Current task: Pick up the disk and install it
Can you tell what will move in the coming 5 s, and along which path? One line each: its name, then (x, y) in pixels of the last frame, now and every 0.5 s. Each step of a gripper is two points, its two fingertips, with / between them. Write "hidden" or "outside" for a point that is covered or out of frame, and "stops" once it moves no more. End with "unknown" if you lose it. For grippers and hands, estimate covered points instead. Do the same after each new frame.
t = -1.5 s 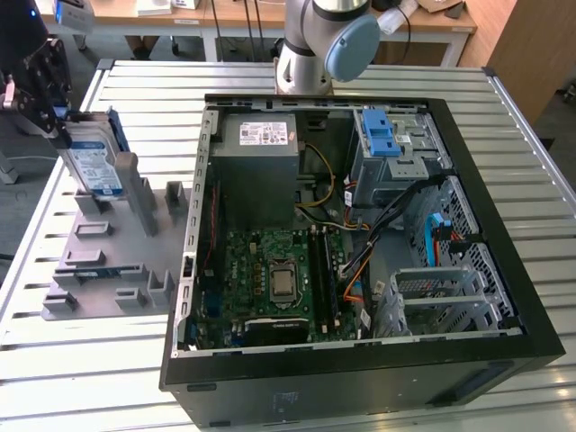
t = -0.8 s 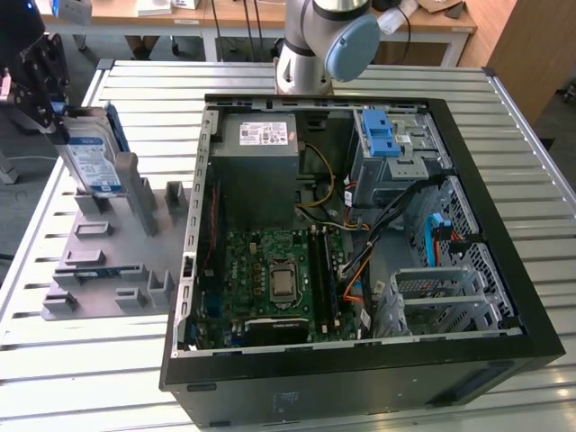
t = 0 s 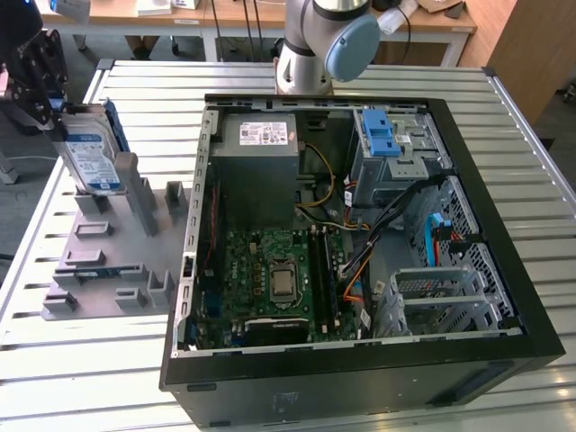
hard disk in blue caddy: (96, 153) (96, 152) (95, 151) (94, 149) (93, 148) (93, 146) (91, 144) (90, 141) (88, 138) (87, 136) (86, 134)
black robot gripper: (59, 140)/(64, 129) (58, 139)/(63, 127) (57, 137)/(62, 126) (55, 136)/(61, 124) (55, 134)/(60, 123) (54, 132)/(59, 121) (53, 130)/(58, 119) (50, 127)/(56, 115) (48, 124)/(54, 113) (47, 122)/(53, 111) (46, 120)/(52, 108)

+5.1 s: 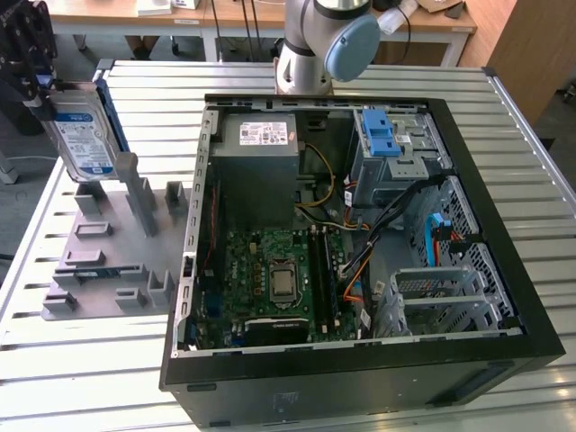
hard disk in blue caddy: (85, 133) (85, 131) (84, 130) (83, 128) (82, 126) (81, 124) (79, 122) (78, 119) (77, 117) (76, 115) (75, 113)
black robot gripper: (46, 120)/(51, 108) (45, 117)/(50, 106) (43, 115)/(49, 104) (42, 113)/(48, 101) (40, 110)/(47, 99) (39, 109)/(45, 97) (38, 106)/(44, 95) (37, 104)/(43, 92) (35, 101)/(42, 90) (34, 99)/(40, 87) (32, 96)/(38, 84)

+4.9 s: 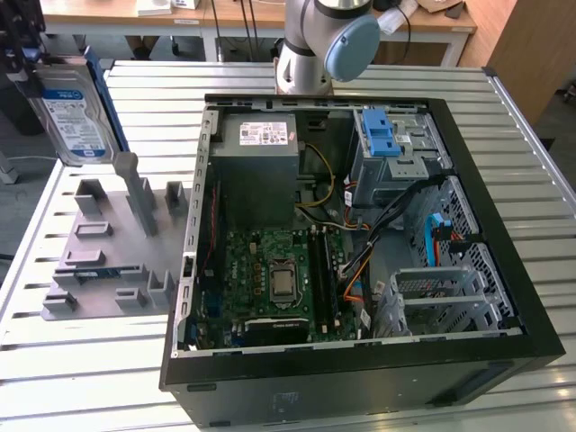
hard disk in blue caddy: (75, 113) (74, 111) (73, 109) (72, 106) (71, 104) (69, 102) (68, 99) (66, 96) (65, 94) (63, 91) (62, 88)
black robot gripper: (32, 96)/(39, 85) (31, 94)/(37, 82) (29, 91)/(36, 79) (28, 88)/(34, 77) (26, 86)/(33, 74) (24, 83)/(31, 71) (23, 79)/(29, 68) (21, 76)/(27, 64) (19, 73)/(25, 61) (17, 70)/(24, 58) (15, 66)/(22, 54)

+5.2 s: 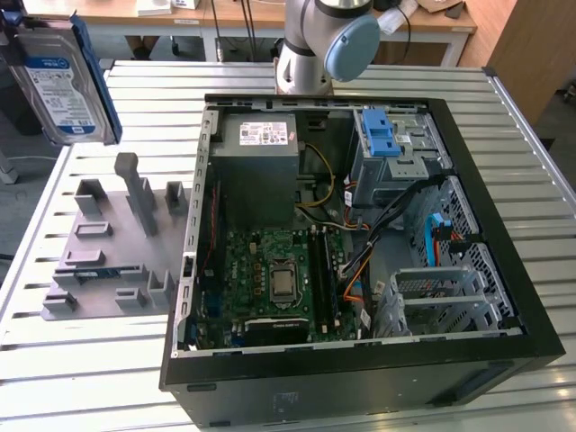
hard disk in blue caddy: (61, 86) (60, 84) (58, 81) (57, 78) (55, 74) (53, 72) (52, 69) (51, 66) (49, 63) (48, 60) (46, 56)
black robot gripper: (14, 65)/(21, 53) (12, 61)/(19, 49) (10, 57)/(17, 46) (8, 54)/(16, 42) (7, 51)/(14, 39) (5, 47)/(12, 36) (3, 44)/(10, 33) (2, 41)/(9, 29) (0, 38)/(7, 26) outside outside

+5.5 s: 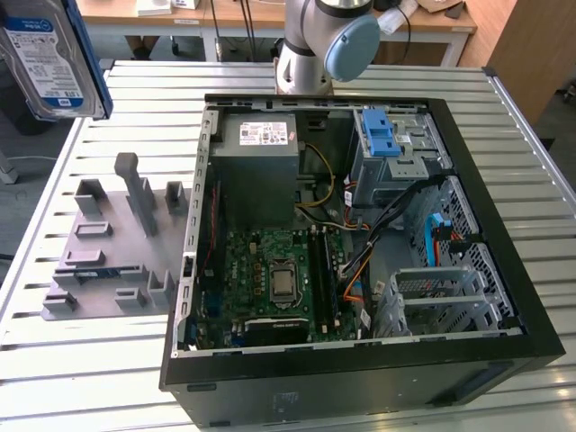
hard disk in blue caddy: (45, 53) (44, 50) (42, 47) (41, 44) (39, 41) (38, 38) stops

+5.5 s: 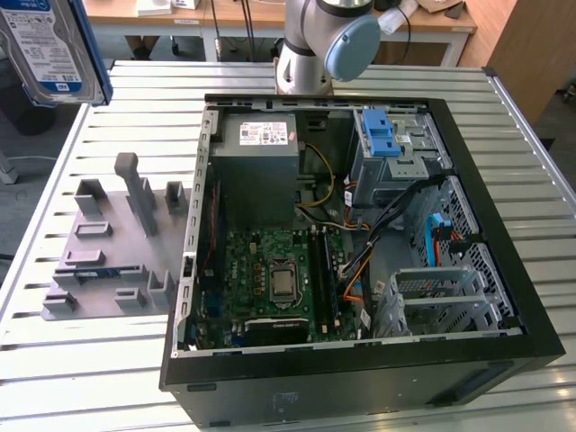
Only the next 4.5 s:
hard disk in blue caddy: (43, 37) (45, 37) (47, 37) (49, 37) (50, 37) (52, 37) (55, 37) (57, 37) stops

